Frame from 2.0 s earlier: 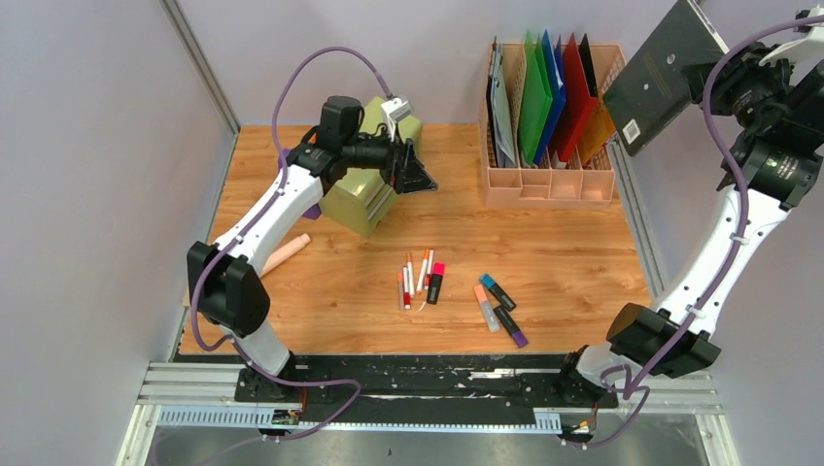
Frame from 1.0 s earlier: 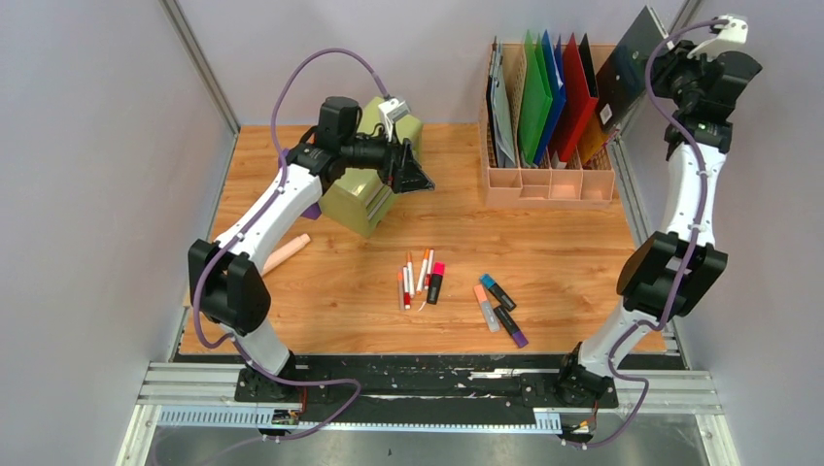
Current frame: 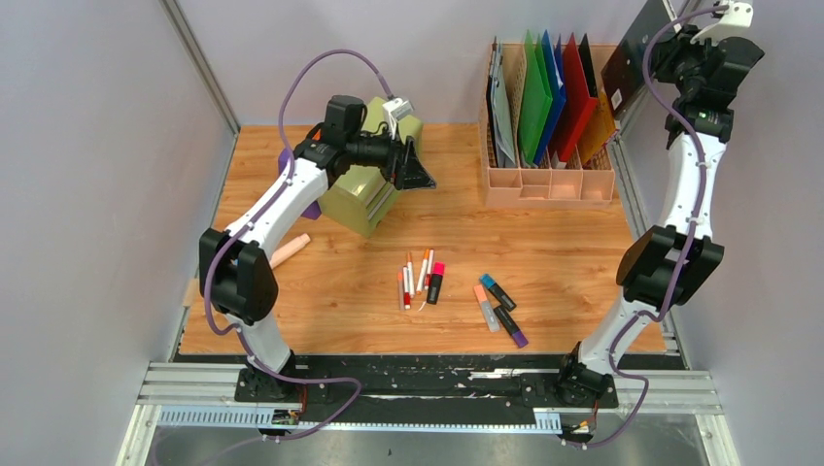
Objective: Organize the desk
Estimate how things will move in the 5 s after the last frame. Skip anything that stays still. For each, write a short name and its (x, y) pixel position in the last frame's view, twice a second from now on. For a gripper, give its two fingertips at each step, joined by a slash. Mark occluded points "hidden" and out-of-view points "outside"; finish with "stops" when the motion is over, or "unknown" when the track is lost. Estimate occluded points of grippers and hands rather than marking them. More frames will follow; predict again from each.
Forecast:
black book: (633, 59) (628, 61) (614, 73) (602, 105) (594, 132) stops
robot's right gripper: (659, 45)/(666, 46) (649, 52)/(657, 53) (630, 63)/(637, 64) (610, 91)/(616, 91) (597, 122)/(603, 122) (593, 112)/(614, 113) (600, 88)/(629, 89) (626, 103)/(657, 106) (614, 129)/(640, 134) (616, 124)/(631, 127) (615, 132)/(620, 133)

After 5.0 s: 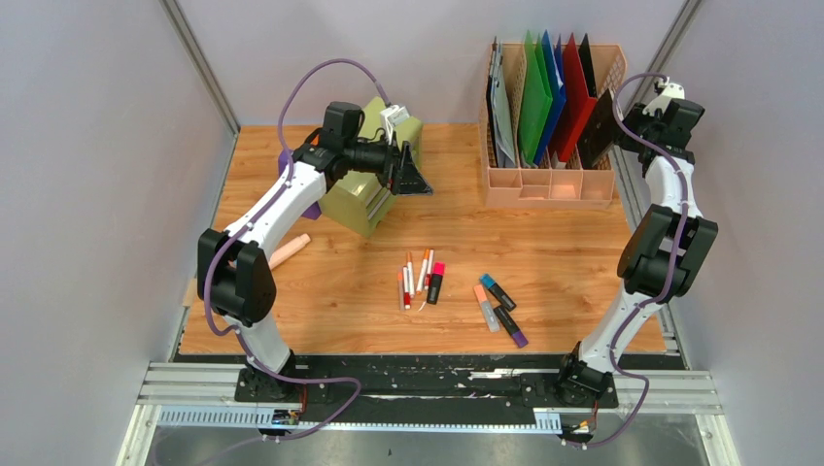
robot's left gripper: (420, 179)/(432, 191) (421, 179)/(432, 191) (421, 179)/(432, 191) (421, 180)/(432, 191) (421, 179)/(432, 191) (421, 180)/(432, 192) (416, 177)/(428, 190) (372, 163)/(396, 178) (317, 168)/(352, 186) (305, 154)/(342, 171) (321, 110)/(357, 122)
robot's right gripper: (614, 131)/(619, 133) (606, 128)/(612, 129) (605, 121)/(611, 122) (606, 114)/(612, 116) (603, 117)/(609, 118) (592, 113)/(609, 116) (604, 85)/(634, 90) (605, 93)/(643, 99) (573, 141)/(609, 140) (524, 199)/(546, 189) (511, 225)/(532, 212)

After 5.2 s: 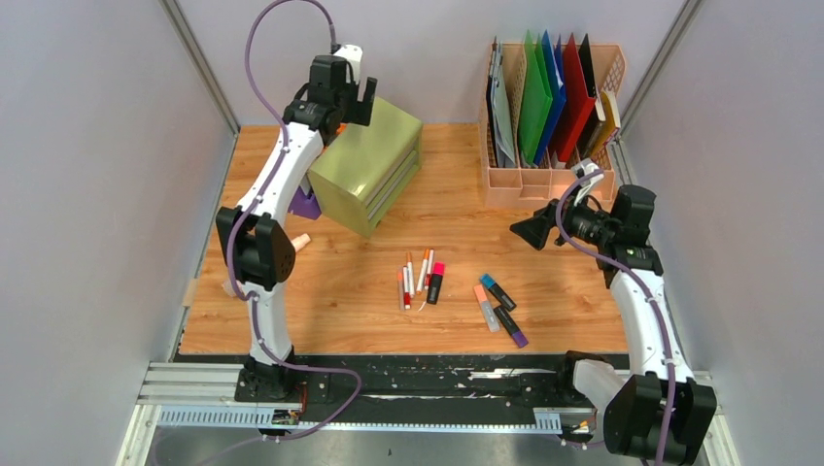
green drawer box: (368, 166) (368, 166) (368, 166) (368, 166) (368, 166) (371, 171) (374, 187) (376, 197) stops
robot's left gripper: (328, 103)/(364, 110) (354, 95)/(387, 96) (367, 101)/(394, 100) (368, 104)/(388, 104) (363, 114)/(388, 115) (371, 122)/(393, 126) (377, 137)/(398, 144) (370, 155)/(394, 163) (366, 159)/(394, 166) stops
robot's right gripper: (511, 225)/(532, 212) (511, 225)/(533, 213) (512, 225)/(535, 215) (512, 225)/(536, 215) (512, 225)/(536, 215) (511, 227)/(534, 217) (473, 229)/(488, 223) (426, 217)/(436, 216) (410, 206)/(417, 210) (405, 191)/(408, 199) (407, 189)/(407, 199)

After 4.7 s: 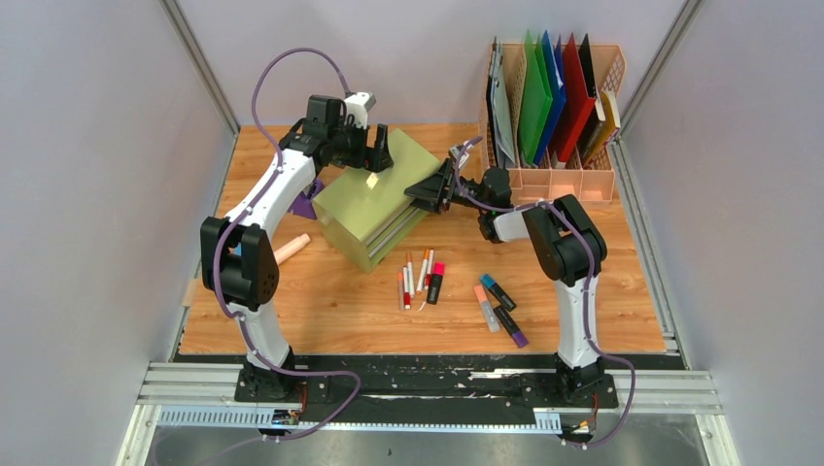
robot's right gripper: (406, 189)/(407, 199) (408, 190)/(407, 201) (409, 192)/(407, 204) (411, 194)/(409, 206) (418, 204)/(415, 214) (432, 218)/(429, 225) (451, 233)/(450, 233) (448, 211)/(455, 195) (418, 211)/(428, 197) (413, 217)/(422, 206) (416, 225)/(425, 214)

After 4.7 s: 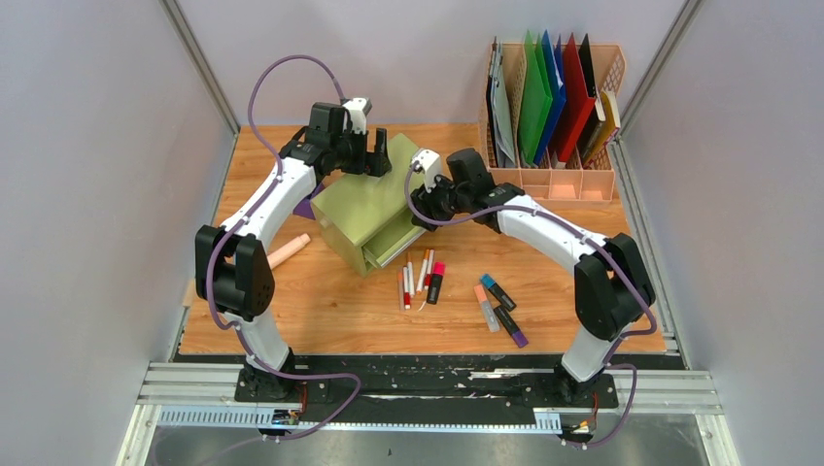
blue-capped black highlighter: (497, 291) (497, 291) (497, 291) (497, 291) (497, 291) (499, 277) (500, 262) hidden hidden hidden (417, 218)
robot's left gripper: (357, 163)/(388, 168) (356, 163)/(387, 168) (356, 163)/(387, 168) (347, 159)/(379, 166) (328, 145)/(363, 154) (311, 160)/(348, 172) (299, 182)/(337, 197) (296, 214)/(331, 232) (293, 214)/(328, 231) stops
robot's right gripper: (414, 222)/(423, 211) (418, 226)/(427, 216) (424, 234)/(436, 220) (458, 267)/(475, 243) (479, 291)/(494, 271) (493, 300)/(506, 284) (498, 283)/(504, 276) (480, 219)/(484, 210) (445, 215)/(445, 204) (430, 216)/(427, 206) (429, 214)/(422, 188)

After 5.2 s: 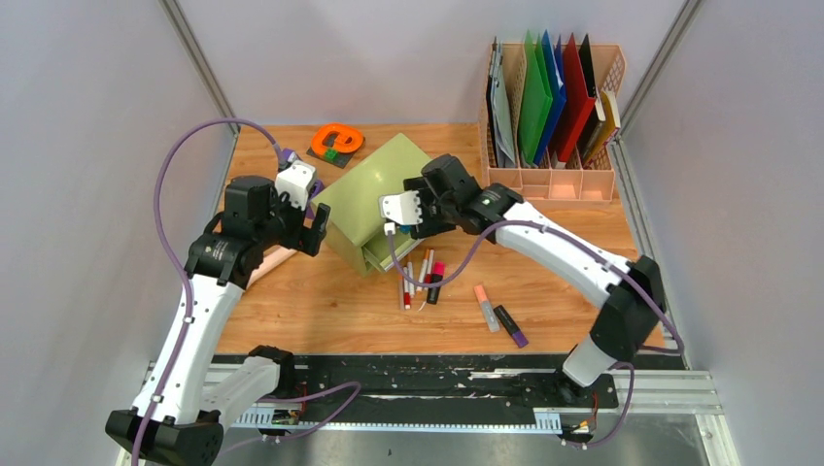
robot's right gripper: (434, 215)/(430, 186) (492, 265)/(503, 237) (502, 330)/(509, 307) (506, 335)/(515, 314) (509, 326)/(517, 311) (518, 309)/(523, 301) (493, 219)/(498, 210) (444, 211)/(445, 201) (436, 221)/(435, 211) (434, 223)/(430, 213) (426, 211)/(421, 202)

